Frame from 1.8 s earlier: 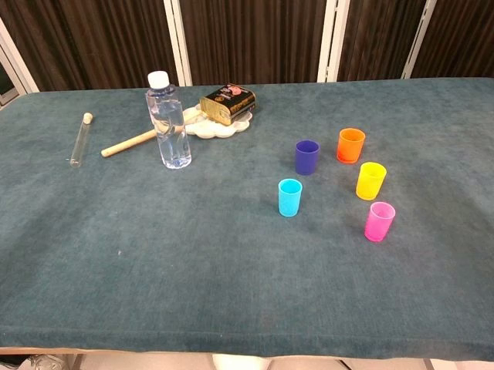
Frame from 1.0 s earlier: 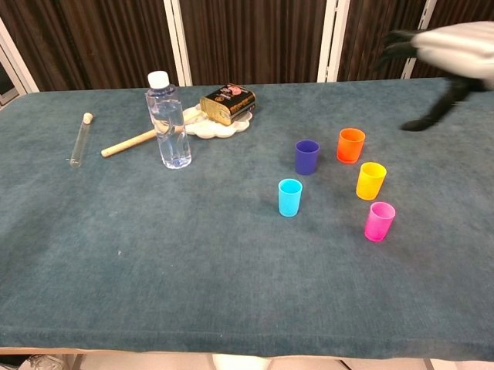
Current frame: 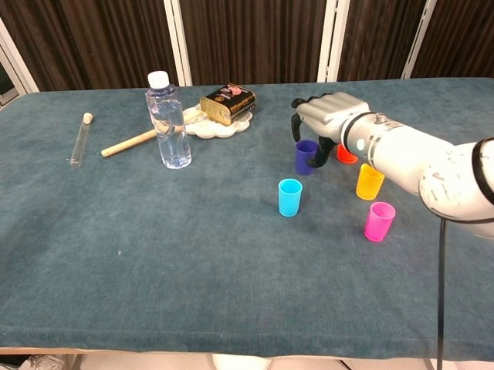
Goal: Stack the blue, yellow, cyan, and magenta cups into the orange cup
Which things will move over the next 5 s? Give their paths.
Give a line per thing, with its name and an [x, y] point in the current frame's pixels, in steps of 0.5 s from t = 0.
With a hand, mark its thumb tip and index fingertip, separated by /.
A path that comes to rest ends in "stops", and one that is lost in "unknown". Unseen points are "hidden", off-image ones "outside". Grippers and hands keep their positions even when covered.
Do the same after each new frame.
dark blue cup: [307, 157] [310, 132] [333, 120] [355, 126] [350, 145] [350, 145] [350, 145] [350, 145] [350, 145] [350, 145] hidden
yellow cup: [370, 181] [370, 181] [370, 181] [370, 181] [370, 181] [370, 181] [371, 180] [365, 130] [356, 111] [351, 134] hidden
five-fingered robot hand: [310, 163]/[297, 140] [315, 136]/[305, 114] [338, 123]/[330, 101] [361, 126]/[347, 95] [368, 147]/[340, 97] [393, 177]/[360, 140] [383, 184]/[362, 159] [373, 136]/[362, 113] [361, 116]/[356, 94] [361, 132]/[349, 96] [337, 173]/[304, 121]

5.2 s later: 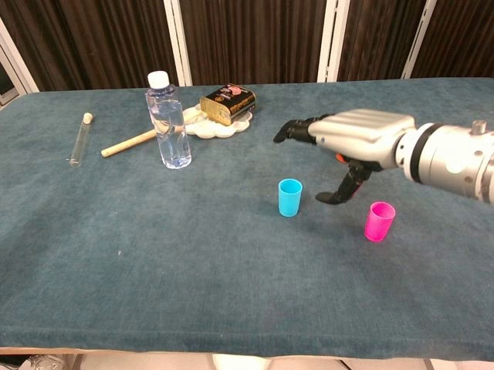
cyan cup: [289, 197] [289, 197] [291, 194] [341, 111] [363, 110] [353, 137] [350, 143] stops
magenta cup: [379, 221] [379, 221] [379, 221] [379, 221] [379, 221] [379, 221] [379, 221] [379, 221] [379, 220] [377, 201] [360, 133]
five-fingered robot hand: [318, 197]/[276, 140] [301, 206]/[281, 179] [299, 199]/[287, 177] [348, 117]/[343, 92] [369, 116]/[365, 94] [362, 128]/[348, 84] [361, 168]/[331, 115] [399, 223]/[358, 181] [391, 228]/[366, 203] [383, 211]/[369, 190] [362, 141]/[356, 119]

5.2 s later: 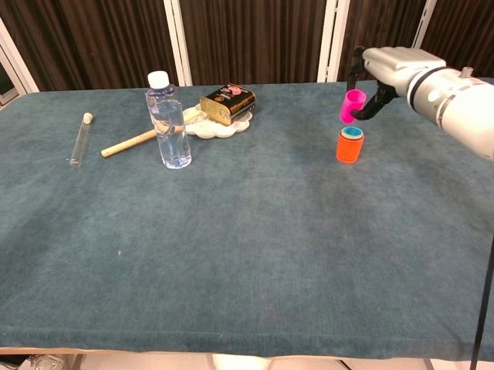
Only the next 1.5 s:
magenta cup: [353, 106] [360, 120] [355, 131] [350, 142]
five-fingered robot hand: [354, 113]/[350, 91] [360, 126]/[358, 106] outside outside

